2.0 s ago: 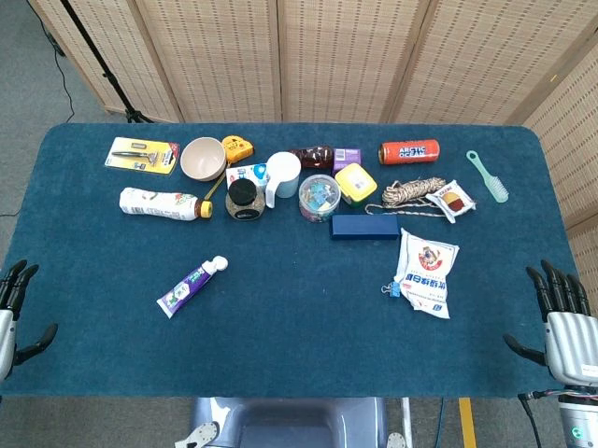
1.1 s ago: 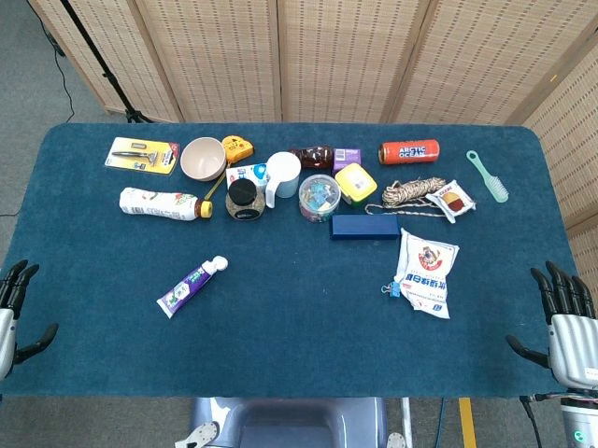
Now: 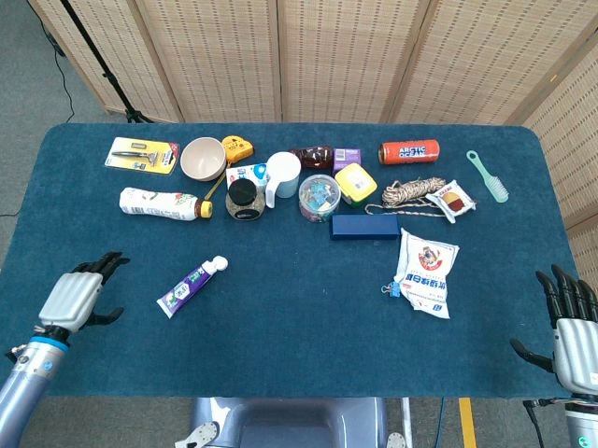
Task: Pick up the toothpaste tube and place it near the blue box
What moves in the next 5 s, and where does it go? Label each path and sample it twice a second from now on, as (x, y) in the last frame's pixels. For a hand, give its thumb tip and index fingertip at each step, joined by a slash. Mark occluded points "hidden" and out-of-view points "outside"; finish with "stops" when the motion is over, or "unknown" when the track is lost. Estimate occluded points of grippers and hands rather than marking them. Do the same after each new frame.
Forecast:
purple toothpaste tube: (191, 285) (191, 285) (191, 285) (191, 285) (191, 285) (192, 286) (200, 296) (211, 315) (211, 314) (211, 312) (208, 305)
left robot hand: (121, 310)/(129, 259) (163, 301)/(176, 259) (188, 318)/(203, 275) (187, 311)/(202, 259) (193, 306)/(205, 253) (200, 304)/(210, 254) (205, 312)/(216, 262) (206, 322)/(221, 273) (203, 319)/(218, 276) (211, 323)/(224, 285) (207, 318)/(219, 282)
right robot hand: (512, 341)/(537, 273) (519, 343)/(547, 275) (522, 345)/(552, 277) (525, 345)/(555, 278) (526, 347)/(557, 279) (528, 348)/(558, 280) (529, 350)/(562, 281) (533, 351)/(567, 282) (535, 352)/(572, 284) (539, 354)/(577, 286) (542, 356)/(581, 288)

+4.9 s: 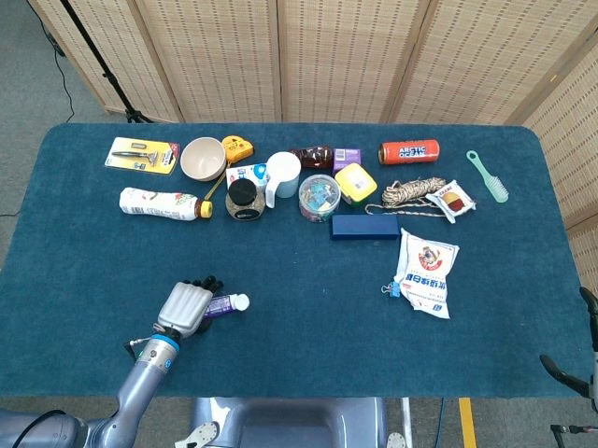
purple toothpaste tube: (209, 307) (204, 297) (205, 297) (200, 295) (163, 284) (157, 287) (159, 289) (158, 292) (156, 296) (152, 294) (156, 281)
left robot hand: (210, 320)/(221, 285) (196, 310)/(207, 270) (211, 312)/(229, 279) (206, 307)/(221, 283) (170, 296)/(183, 274) (164, 299)/(178, 277) (165, 303)/(179, 279) (169, 305)/(181, 281) (169, 307)/(180, 286) (166, 307)/(177, 283) (171, 291)/(182, 271)
right robot hand: (542, 357)/(581, 288) (541, 356)/(580, 288) (546, 358)/(589, 291) (548, 358)/(594, 292) (541, 355)/(584, 288) (542, 357)/(586, 289) (543, 357)/(588, 290) (544, 357)/(591, 290) (545, 357)/(592, 290) (544, 357)/(592, 289) (534, 352)/(579, 285)

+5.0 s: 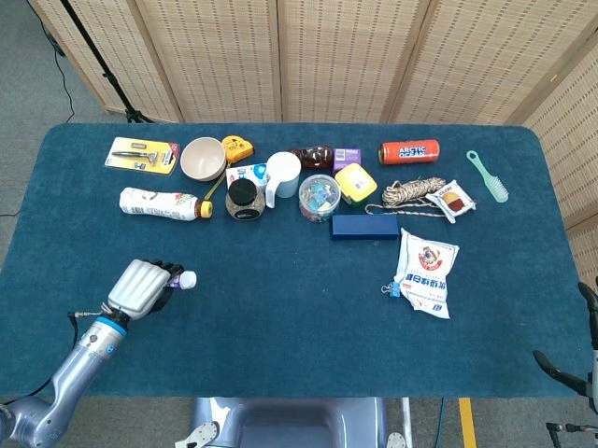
purple toothpaste tube: (156, 281) (165, 279) (191, 281) (221, 279) (245, 281) (263, 283) (268, 282) (269, 280) (268, 277) stops
left robot hand: (171, 291)/(182, 271) (178, 290)/(193, 271) (200, 291)/(219, 274) (232, 291)/(251, 276) (258, 292)/(276, 280) (278, 294)/(295, 282) (284, 293)/(300, 280) (285, 289)/(302, 276) (284, 285)/(301, 271) stops
right robot hand: (534, 352)/(579, 285) (505, 345)/(536, 273) (459, 336)/(471, 263) (415, 337)/(409, 289) (400, 338)/(393, 293) (385, 338)/(378, 293) (375, 334)/(366, 284) (365, 330)/(354, 276) (357, 331)/(345, 276) (353, 335)/(340, 280) (343, 340)/(328, 285)

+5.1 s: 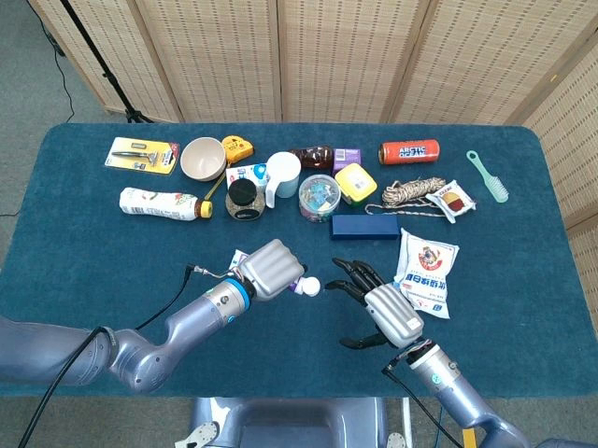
purple toothpaste tube: (273, 274) (273, 274) (278, 275) (277, 273) (274, 269) (278, 269) (272, 268) (268, 266) (267, 264) (265, 262) (273, 264)
left robot hand: (288, 284)/(305, 270) (288, 284)/(305, 270) (292, 284)/(309, 270) (292, 282)/(309, 267) (290, 279)/(308, 263) (293, 278)/(310, 261) (287, 277)/(304, 261) (283, 275)/(302, 259) (282, 272)/(301, 255) (280, 270)/(299, 253) (288, 271)/(306, 254)
right robot hand: (341, 341)/(325, 287) (338, 338)/(323, 283) (333, 340)/(317, 285) (333, 341)/(317, 286) (330, 342)/(316, 288) (325, 342)/(313, 297) (334, 339)/(321, 286) (341, 331)/(337, 264) (347, 317)/(353, 247) (375, 287)/(367, 244) (399, 268)/(389, 231)

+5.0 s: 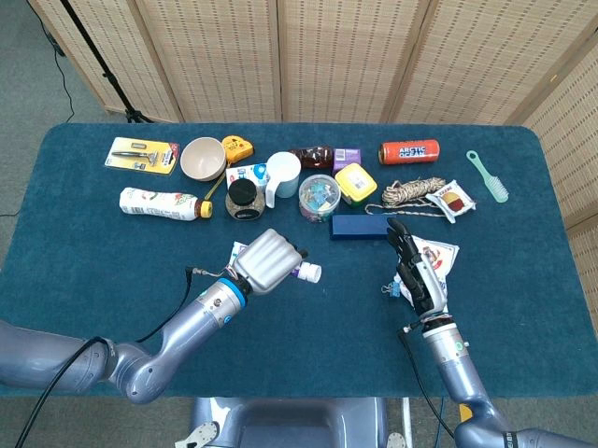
purple toothpaste tube: (273, 264) (281, 265) (287, 266) (297, 271) (310, 272) (317, 272) (321, 271) (324, 271) (327, 271) stops
left robot hand: (288, 271)/(306, 254) (296, 272)/(314, 254) (303, 273)/(321, 255) (314, 277)/(332, 259) (327, 279)/(346, 260) (334, 279)/(352, 260) (338, 278)/(355, 259) (341, 276)/(358, 258) (343, 276)/(360, 258) stops
right robot hand: (399, 268)/(389, 231) (408, 260)/(394, 231) (404, 257)/(389, 226) (391, 259)/(377, 229) (379, 255)/(369, 225) (380, 249)/(367, 222) (381, 245)/(365, 225) (383, 242)/(366, 225) (384, 240)/(366, 225) stops

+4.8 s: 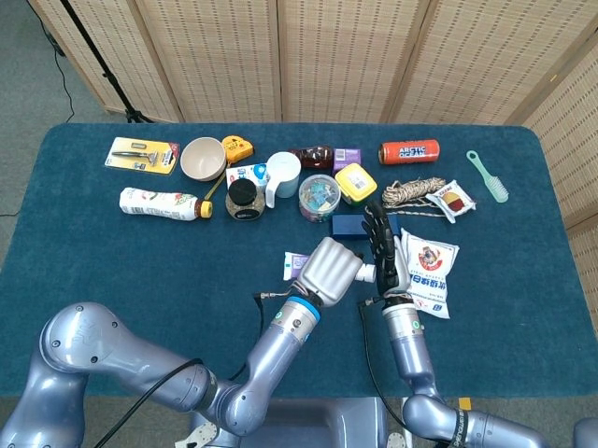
right robot hand: (382, 237)/(363, 224) (382, 236)/(361, 224) (380, 235)/(359, 224) (379, 233)/(357, 224) (381, 230)/(356, 223) (384, 227)/(356, 222) (391, 223)/(360, 219) (395, 221)/(363, 217) stops

